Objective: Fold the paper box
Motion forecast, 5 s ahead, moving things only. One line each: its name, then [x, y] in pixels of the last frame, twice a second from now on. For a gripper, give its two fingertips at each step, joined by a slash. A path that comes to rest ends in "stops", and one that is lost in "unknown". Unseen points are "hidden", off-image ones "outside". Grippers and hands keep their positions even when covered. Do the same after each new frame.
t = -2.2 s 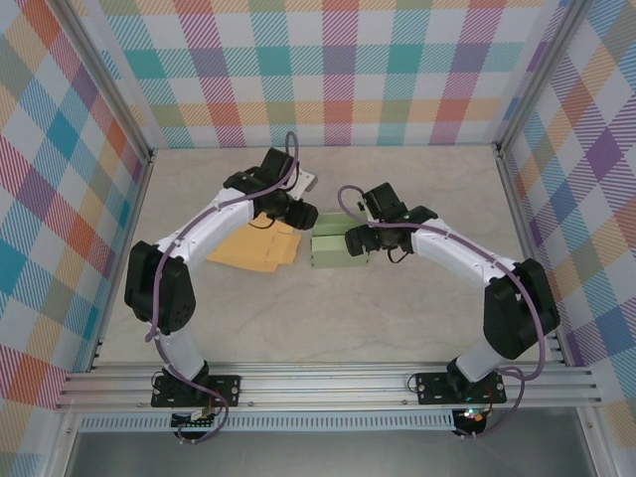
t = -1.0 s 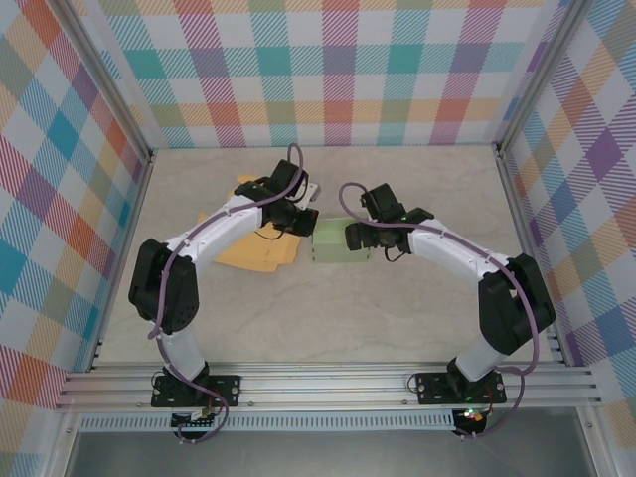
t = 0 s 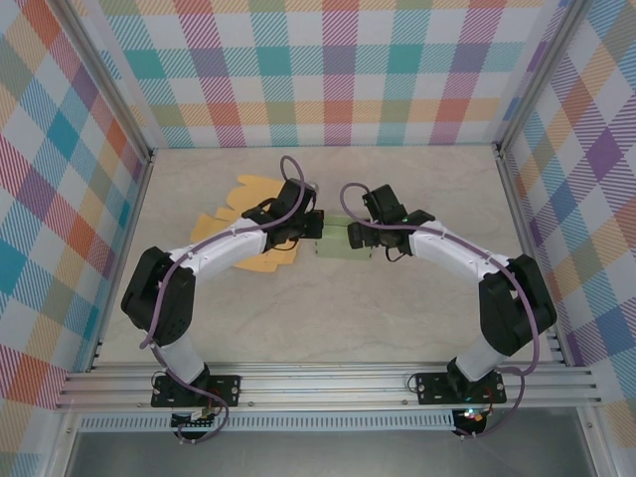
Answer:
green paper box: [344, 237] [345, 240] [348, 244] [351, 248] [351, 248] [352, 249] [351, 248] [349, 248] [353, 245] [353, 248] [352, 253]
robot's right gripper: [356, 235]/[388, 229] [357, 237]/[389, 231] [362, 236]/[385, 232] [373, 239]/[383, 238] [377, 252]/[384, 252] [378, 248]/[389, 248] [380, 244]/[382, 244] [378, 242]/[379, 242] [380, 232]/[380, 232] [380, 231]/[380, 231] [380, 238]/[381, 238]

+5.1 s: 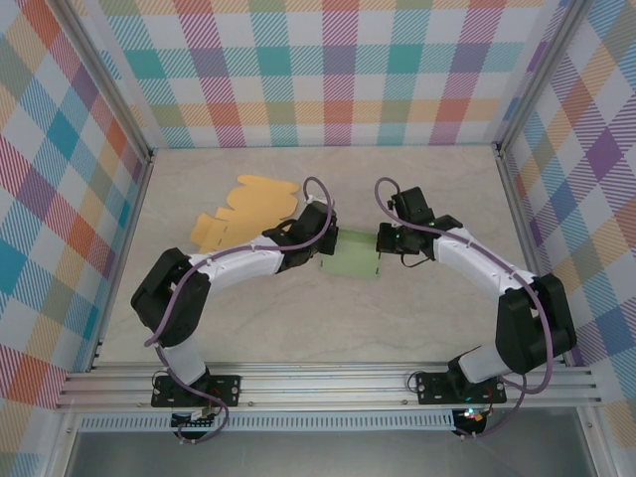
green paper box: [352, 254] [353, 264] [355, 261] [354, 261] [351, 258] [345, 248] [344, 241] stops
robot's left gripper: [326, 231]/[326, 231] [321, 237]/[332, 239] [319, 227]/[342, 235] [321, 233]/[337, 267] [320, 237]/[333, 270] [322, 220]/[338, 251] [328, 217]/[344, 247] [327, 221]/[347, 250] [310, 216]/[339, 238] [295, 193]/[328, 195] [304, 216]/[335, 214]
robot's right gripper: [381, 242]/[382, 242] [383, 247]/[384, 247] [384, 244]/[385, 244] [383, 243]/[384, 243] [381, 244]/[382, 244] [378, 245]/[378, 244] [367, 254]/[367, 253] stops

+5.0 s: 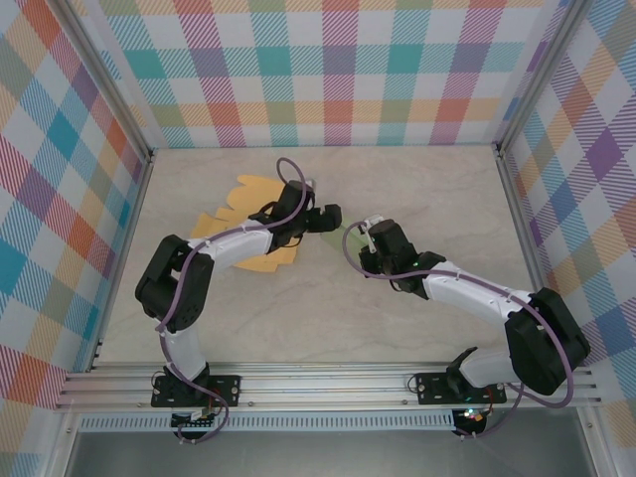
green paper box: [346, 238] [347, 238] [348, 238] [348, 236] [345, 234] [344, 233] [344, 233] [344, 233] [338, 249] [336, 258] [344, 255]
robot's left gripper: [304, 216]/[335, 214] [305, 226]/[332, 217] [306, 225]/[332, 215] [306, 225]/[332, 215] [302, 223]/[328, 211] [294, 220]/[319, 206] [293, 224]/[318, 211] [293, 225]/[317, 212] [284, 235]/[310, 223] [280, 241]/[308, 231] [311, 256]/[340, 251]
robot's right gripper: [367, 250]/[367, 250] [364, 254]/[373, 250] [363, 227]/[387, 224] [367, 238]/[381, 239] [367, 234]/[377, 235] [367, 234]/[376, 235] [368, 233]/[377, 234] [367, 234]/[376, 235] [362, 252]/[374, 252] [361, 262]/[385, 262] [365, 262]/[378, 264]

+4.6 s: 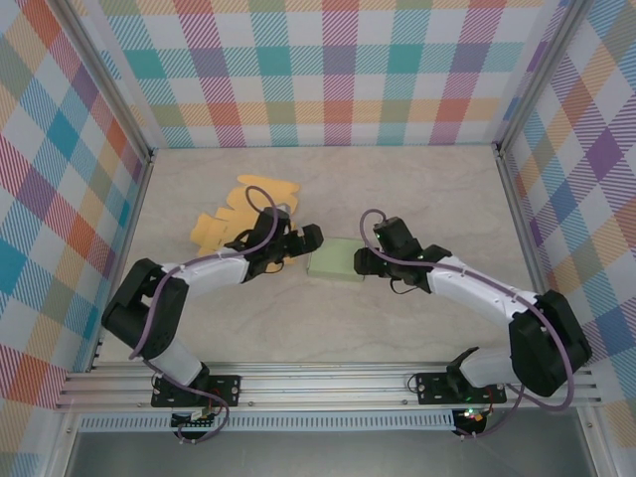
green paper box: [336, 259] [352, 251] [386, 235] [402, 229] stops
yellow paper box blank: [248, 225] [249, 224] [250, 224] [250, 224] [250, 224] [250, 224] [259, 228] [280, 240] [294, 244] [294, 237] [292, 235]
robot's left gripper: [288, 244]/[317, 236] [316, 254]/[344, 249] [372, 222]/[399, 215] [367, 230]/[395, 222] [282, 204]/[317, 197] [197, 266]/[224, 247] [197, 279]/[227, 259] [222, 262]/[258, 257] [269, 204]/[296, 225] [325, 194]/[329, 216] [326, 211]/[327, 227]
robot's right gripper: [360, 261]/[384, 262] [368, 257]/[379, 259] [412, 233]/[422, 236] [415, 222]/[434, 228] [369, 231]/[390, 234] [295, 250]/[315, 251] [290, 243]/[291, 243] [323, 232]/[323, 231] [342, 231]/[342, 230] stops

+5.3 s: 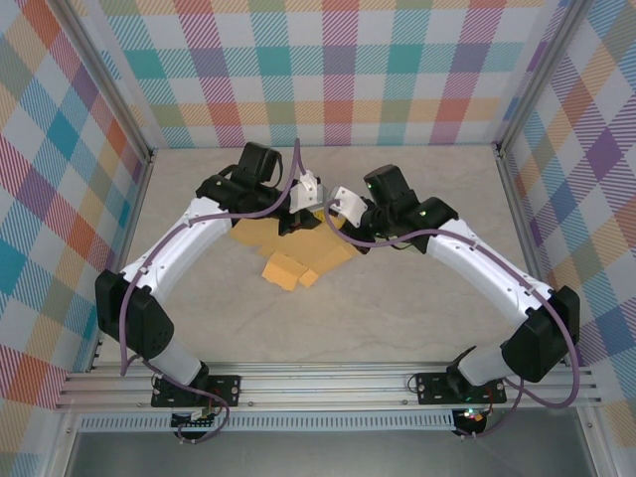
yellow paper box blank: [291, 236] [282, 253] [291, 246] [299, 242] [315, 237] [321, 240] [323, 246] [320, 252] [317, 259] [314, 262] [312, 262]
robot's left gripper: [326, 218]/[326, 219] [319, 218]/[319, 218] [306, 209]/[307, 209] [302, 203]/[302, 204] [300, 200]/[305, 211] [294, 175]/[308, 219] [309, 195]/[311, 211] [312, 203]/[314, 208] [293, 186]/[305, 215] [299, 188]/[304, 217] [304, 201]/[306, 219]
robot's right gripper: [337, 230]/[338, 229] [339, 245]/[356, 223] [354, 259]/[377, 238] [354, 259]/[365, 244] [363, 245]/[363, 244] [360, 243]/[361, 242] [361, 243]/[362, 242] [365, 227]/[366, 226] [347, 234]/[347, 233] [345, 236]/[345, 235] [340, 236]/[341, 235]

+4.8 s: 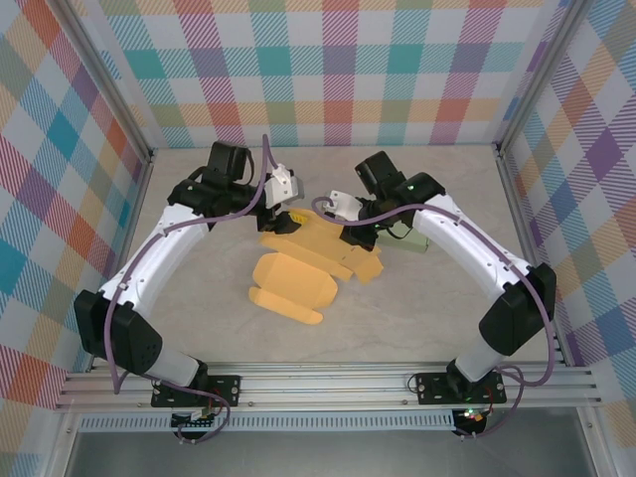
yellow paper box blank: [312, 263] [312, 263] [316, 269] [327, 266] [337, 272] [341, 276] [343, 277] [344, 277] [341, 272] [343, 267] [345, 263]
robot's left gripper: [303, 198]/[306, 220] [308, 206]/[309, 219] [312, 224]/[312, 225] [309, 230]/[309, 231] [315, 247]/[315, 248] [313, 253]/[314, 253] [311, 251]/[312, 252] [308, 246]/[309, 247] [310, 238]/[311, 239] stops
robot's right gripper: [342, 237]/[342, 236] [339, 236]/[339, 236] [343, 242]/[346, 234] [352, 226]/[382, 203] [379, 241]/[412, 246] [357, 220]/[388, 220] [343, 205]/[370, 206] [340, 207]/[359, 213] [343, 207]/[361, 215] [346, 190]/[369, 198] [339, 203]/[359, 211]

